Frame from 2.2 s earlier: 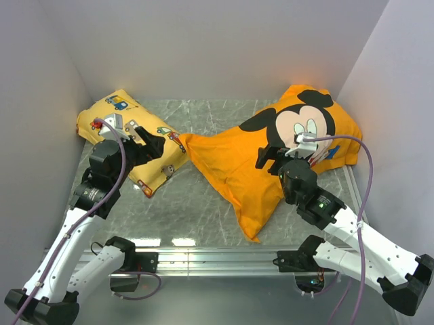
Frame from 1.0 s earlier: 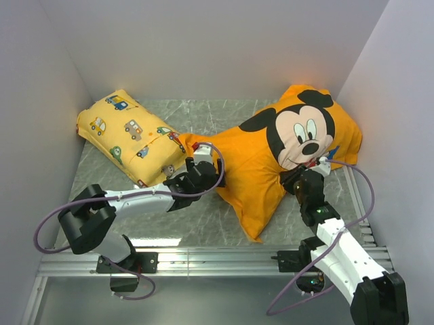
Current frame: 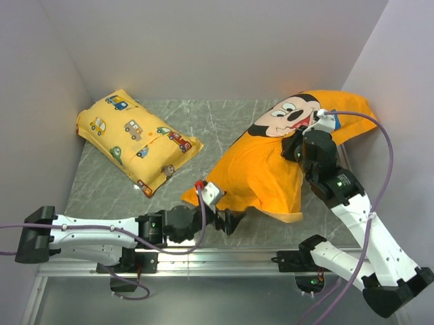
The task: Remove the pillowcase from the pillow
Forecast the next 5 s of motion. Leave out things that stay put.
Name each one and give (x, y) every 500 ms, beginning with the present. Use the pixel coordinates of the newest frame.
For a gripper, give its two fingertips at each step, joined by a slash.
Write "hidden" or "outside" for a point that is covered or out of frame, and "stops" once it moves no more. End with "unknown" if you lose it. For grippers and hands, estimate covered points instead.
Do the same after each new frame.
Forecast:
orange Mickey Mouse pillowcase: (282, 152) (275, 148) (284, 141) (252, 146) (226, 147) (219, 145) (212, 134) (188, 132) (180, 130) stops
robot's left gripper: (227, 192)/(246, 211) (221, 174)/(245, 191) (236, 163)/(236, 163) (191, 153)/(191, 153) (161, 133)/(161, 133) (159, 133)/(159, 133) (161, 114)/(161, 114) (137, 81)/(138, 81) (149, 85)/(175, 79) (208, 126)/(235, 130) (249, 134)/(270, 146)
robot's right gripper: (284, 139)/(284, 139) (277, 135)/(277, 135) (278, 119)/(278, 119) (216, 122)/(216, 122) (251, 96)/(271, 100) (285, 117)/(304, 126) (283, 136)/(283, 136) (233, 145)/(233, 145) (218, 138)/(224, 138) (260, 118)/(274, 124) (280, 152)/(292, 161)

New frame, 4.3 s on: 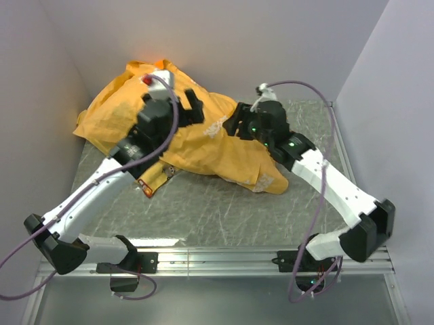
orange Mickey Mouse pillowcase: (180, 129) (179, 127) (178, 127) (178, 127) (178, 127) (177, 125) (172, 123) stops
robot's left gripper: (175, 104)/(202, 103) (243, 137)/(267, 147) (248, 130)/(265, 141) (243, 129)/(243, 129) (235, 119)/(235, 119) (224, 118)/(224, 118) (202, 123)/(202, 123) (205, 129)/(205, 129) (205, 127)/(205, 127) (202, 125)/(202, 125) (203, 123)/(220, 123)
robot's right gripper: (224, 124)/(238, 126) (278, 146)/(291, 154) (273, 154)/(284, 163) (269, 150)/(279, 158) (249, 144)/(263, 149) (256, 138)/(256, 138) (278, 160)/(278, 160) (264, 144)/(280, 150) (260, 161)/(267, 163) (264, 175)/(264, 175) (258, 172)/(258, 172)

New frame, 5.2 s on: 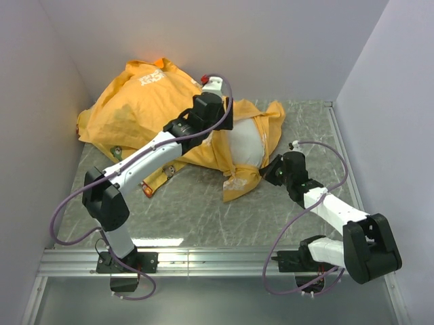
orange Mickey Mouse pillowcase: (173, 122) (174, 122) (174, 123) (175, 123) (176, 124) (174, 125) (172, 125) (168, 126) (164, 128) (159, 128) (168, 129)
robot's left gripper: (211, 115)/(231, 118) (235, 122)/(260, 130) (237, 150)/(258, 159) (246, 138)/(246, 138) (237, 125)/(237, 125) (221, 125)/(221, 125) (221, 126)/(221, 126) (206, 139)/(206, 139) (198, 142)/(198, 142) (215, 120)/(216, 120) (234, 127)/(234, 127)
robot's right gripper: (259, 172)/(259, 172) (260, 171)/(260, 171) (262, 172)/(262, 172) (260, 170)/(260, 170) (254, 173)/(254, 173) (255, 151)/(266, 155) (245, 135)/(259, 137) (281, 122)/(281, 122) (261, 130)/(261, 130) (248, 149)/(259, 155) (258, 134)/(272, 139)

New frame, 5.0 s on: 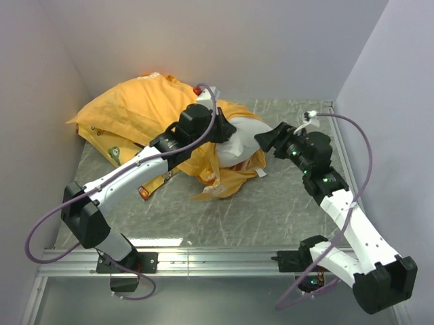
orange Mickey Mouse pillowcase: (168, 129) (174, 129) (174, 129) (174, 129) (190, 131) (195, 132) (195, 132) (206, 124) (204, 123) (201, 134) (193, 144)
white pillow: (208, 131) (212, 133) (212, 133) (214, 133) (217, 135) (220, 135) (223, 134) (242, 130) (249, 131) (243, 140) (237, 155)
robot's left gripper: (235, 129)/(235, 129) (242, 134)/(242, 134) (244, 132)/(244, 132) (246, 130)/(246, 130) (207, 100)/(231, 98) (116, 106)/(136, 89) (112, 105)/(123, 89) (112, 77)/(112, 77) (92, 76)/(92, 76) (96, 70)/(109, 55) (217, 118)/(238, 121)
robot's right gripper: (255, 136)/(269, 140) (231, 158)/(249, 157) (232, 155)/(253, 153) (239, 148)/(240, 148) (255, 145)/(257, 145) (260, 144)/(262, 144) (263, 142)/(265, 142) (290, 132)/(292, 132) (309, 128)/(311, 129) (290, 145)/(292, 146) (269, 176)/(271, 176)

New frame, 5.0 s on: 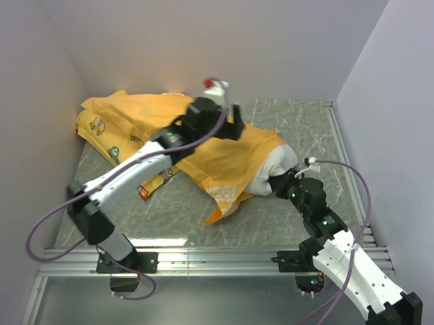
orange Mickey Mouse pillowcase: (193, 144) (182, 145) (178, 144) (176, 143) (174, 142) (166, 142) (168, 144) (168, 146) (179, 139) (192, 139) (196, 139)
white pillow: (237, 156) (236, 160) (235, 158) (234, 161) (233, 160) (230, 156) (231, 159) (233, 155) (233, 148) (241, 147) (246, 147)
robot's left gripper: (224, 121)/(244, 126) (252, 143)/(258, 146) (243, 145)/(243, 145) (239, 145)/(239, 145) (222, 126)/(222, 126) (183, 122)/(183, 122) (187, 130)/(187, 130) (196, 120)/(198, 120) (194, 115)/(213, 115) (174, 144)/(196, 139) (175, 156)/(193, 144)
robot's right gripper: (268, 178)/(269, 178) (259, 189)/(271, 193) (267, 178)/(284, 184) (270, 166)/(286, 170) (263, 170)/(263, 170) (268, 172)/(269, 173) (258, 156)/(276, 157) (237, 188)/(258, 182) (243, 154)/(243, 154) (254, 139)/(254, 139) (259, 141)/(259, 141)

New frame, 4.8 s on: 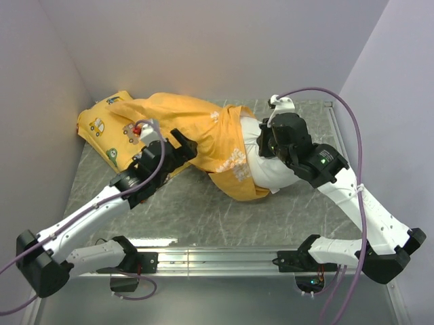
orange Mickey Mouse pillowcase: (196, 139) (194, 137) (183, 126) (175, 121) (175, 130) (189, 119) (192, 119) (191, 121) (181, 122) (178, 129) (180, 133)
white pillow: (245, 147) (246, 147) (245, 146) (241, 146) (235, 148) (235, 131) (237, 131) (242, 133) (246, 130) (250, 143) (252, 152)
robot's left gripper: (175, 153)/(195, 143) (182, 151)/(196, 139) (160, 99)/(160, 99) (143, 83)/(143, 83) (163, 100)/(168, 98) (165, 106)/(173, 103) (179, 113)/(197, 109) (213, 125)/(232, 125) (177, 106)/(177, 106) (173, 98)/(173, 98) (191, 105)/(191, 105)
robot's right gripper: (259, 139)/(259, 139) (260, 140)/(260, 140) (274, 129)/(274, 129) (282, 134)/(282, 134) (254, 126)/(268, 128) (255, 121)/(278, 123) (255, 159)/(277, 161) (251, 143)/(274, 146) (270, 142)/(270, 142) (276, 132)/(295, 136) (223, 157)/(242, 148)

